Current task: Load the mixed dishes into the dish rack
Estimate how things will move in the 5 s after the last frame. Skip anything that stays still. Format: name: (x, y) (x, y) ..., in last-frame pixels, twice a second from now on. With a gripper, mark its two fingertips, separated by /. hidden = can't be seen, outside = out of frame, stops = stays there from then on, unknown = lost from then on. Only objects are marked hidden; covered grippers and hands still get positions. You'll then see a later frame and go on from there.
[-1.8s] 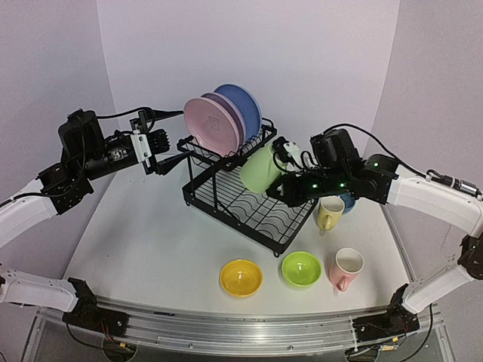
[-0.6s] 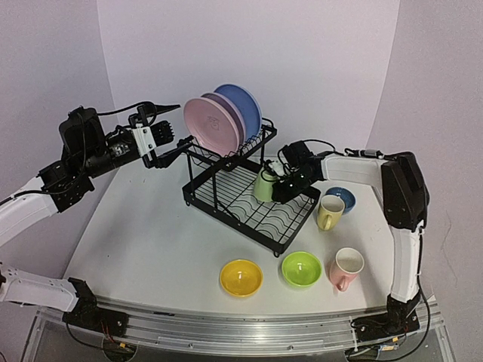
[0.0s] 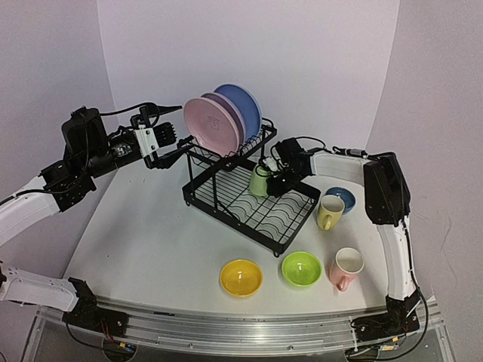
light green mug: (260, 180) (256, 177) (253, 175) (250, 175) (247, 174) (244, 173) (240, 170) stops
robot's right gripper: (269, 193)/(271, 192) (265, 189)/(267, 188) (261, 187)/(263, 186) (255, 183)/(261, 180) (256, 186)/(262, 182) (259, 184)/(262, 183) (254, 179)/(256, 178) (252, 176)/(256, 174) (258, 187)/(268, 181) (283, 174)/(307, 170) (331, 194)/(353, 200)

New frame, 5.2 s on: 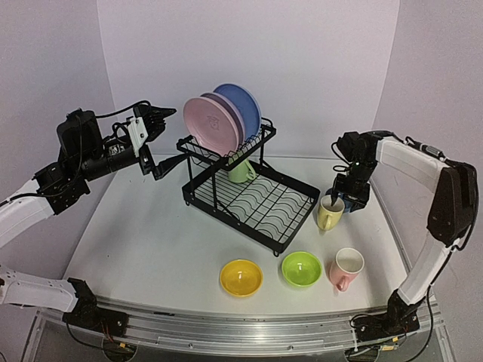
yellow mug: (330, 212) (329, 212) (330, 200) (334, 176) (328, 166) (312, 163) (297, 159) (283, 164) (271, 175) (267, 179) (267, 184)
robot's left gripper: (175, 112)/(192, 153) (175, 112)/(192, 152) (176, 114)/(192, 153) (195, 127)/(205, 160) (260, 95)/(278, 121) (273, 106)/(295, 131) (270, 121)/(290, 145) (267, 136)/(283, 156) (259, 146)/(271, 162) (261, 162)/(264, 168) (262, 169)/(264, 171)
robot's right gripper: (333, 204)/(350, 210) (338, 212)/(346, 215) (344, 216)/(344, 216) (350, 185)/(350, 185) (329, 135)/(330, 135) (308, 150)/(309, 150) (302, 163)/(303, 163) (294, 164)/(295, 164) (282, 175)/(283, 175) (278, 177)/(279, 178) (277, 184)/(278, 185)

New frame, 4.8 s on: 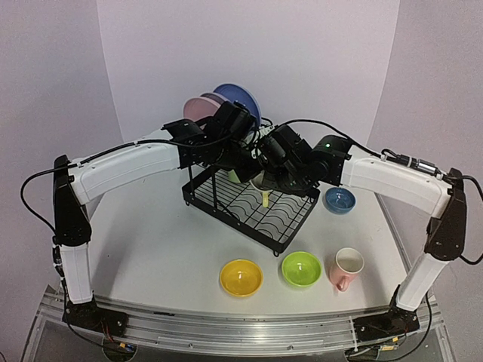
yellow mug: (265, 181) (269, 187) (268, 192) (264, 197) (269, 198) (275, 189) (284, 165) (296, 138) (304, 114) (305, 104) (305, 99)
robot's left gripper: (261, 164)/(263, 166) (264, 172)/(265, 174) (263, 178)/(264, 180) (260, 183)/(261, 184) (264, 181)/(265, 183) (268, 171)/(269, 173) (279, 151)/(280, 152) (287, 121)/(288, 122) (290, 89)/(291, 91) (291, 85)/(292, 87) (286, 80)/(287, 82)
robot's right gripper: (276, 180)/(277, 180) (278, 187)/(281, 188) (272, 194)/(283, 197) (264, 201)/(290, 205) (266, 199)/(289, 208) (281, 187)/(294, 201) (294, 170)/(298, 186) (299, 161)/(300, 178) (305, 142)/(302, 156) (306, 121)/(301, 129) (305, 117)/(304, 119)

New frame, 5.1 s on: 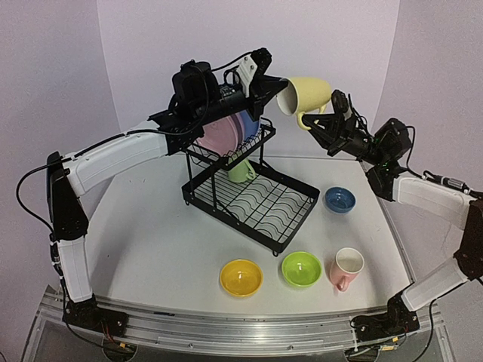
yellow mug: (305, 98) (303, 124) (305, 166) (276, 186) (259, 193) (248, 188) (241, 183) (236, 180) (228, 178) stops
robot's left gripper: (284, 83)/(285, 84) (272, 90)/(283, 108) (255, 78)/(271, 106) (210, 67)/(236, 89) (163, 70)/(192, 87) (161, 73)/(189, 90) (161, 72)/(190, 89) (161, 72)/(190, 89) (162, 72)/(191, 89) stops
robot's right gripper: (304, 118)/(303, 120) (298, 132)/(298, 135) (308, 183)/(309, 185) (286, 206)/(288, 205) (270, 203)/(273, 202) (260, 197)/(261, 196) (254, 192)/(256, 190) (247, 189)/(248, 188) (240, 187)/(243, 185) (239, 183)/(244, 179) (241, 187)/(251, 181)

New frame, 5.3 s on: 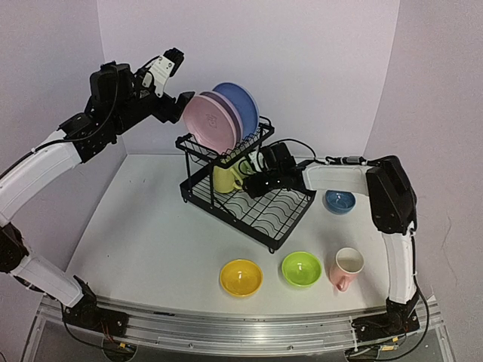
pink mug: (346, 268) (346, 268) (346, 268) (346, 268) (348, 269) (353, 245) (317, 184) (299, 192) (283, 194) (278, 203) (278, 212)
robot's left gripper: (166, 77)/(193, 95) (174, 89)/(199, 108) (179, 96)/(202, 116) (179, 96)/(200, 116) (178, 96)/(200, 116) (185, 104)/(204, 120) (252, 126)/(270, 141) (276, 161)/(296, 181) (266, 171)/(281, 189) (273, 188)/(274, 189) (271, 198)/(272, 200)
robot's right gripper: (244, 187)/(261, 179) (271, 185)/(294, 179) (325, 207)/(353, 215) (352, 250)/(372, 257) (358, 272)/(367, 275) (367, 244)/(368, 244) (332, 186)/(333, 186) (313, 192)/(314, 193) (297, 198)/(297, 198) (289, 207)/(290, 207) (288, 216)/(289, 217)

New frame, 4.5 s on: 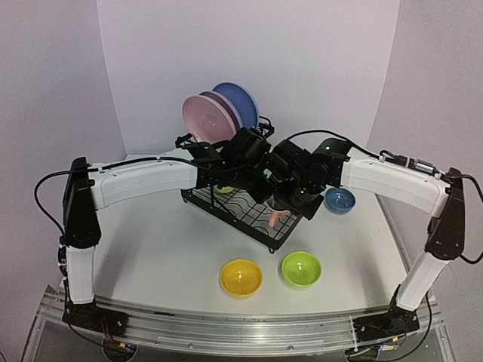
pink mug: (278, 203) (278, 212) (275, 215) (274, 214) (281, 198) (289, 180) (293, 173) (293, 167) (294, 162) (299, 153) (300, 146)
robot's left gripper: (273, 188)/(274, 189) (271, 198)/(272, 200) (267, 202)/(268, 203) (264, 199)/(265, 199) (269, 186)/(270, 186) (276, 168)/(277, 168) (279, 166)/(280, 166) (279, 161)/(280, 161) (281, 155)/(282, 155) (284, 144)/(285, 144) (284, 142)/(285, 142)
robot's right gripper: (289, 207)/(290, 207) (288, 216)/(289, 217) (278, 213)/(287, 217) (271, 203)/(295, 212) (291, 195)/(312, 210) (300, 196)/(308, 215) (301, 186)/(301, 204) (301, 175)/(298, 191) (300, 171)/(297, 183) (302, 169)/(301, 170) (303, 165)/(302, 166)

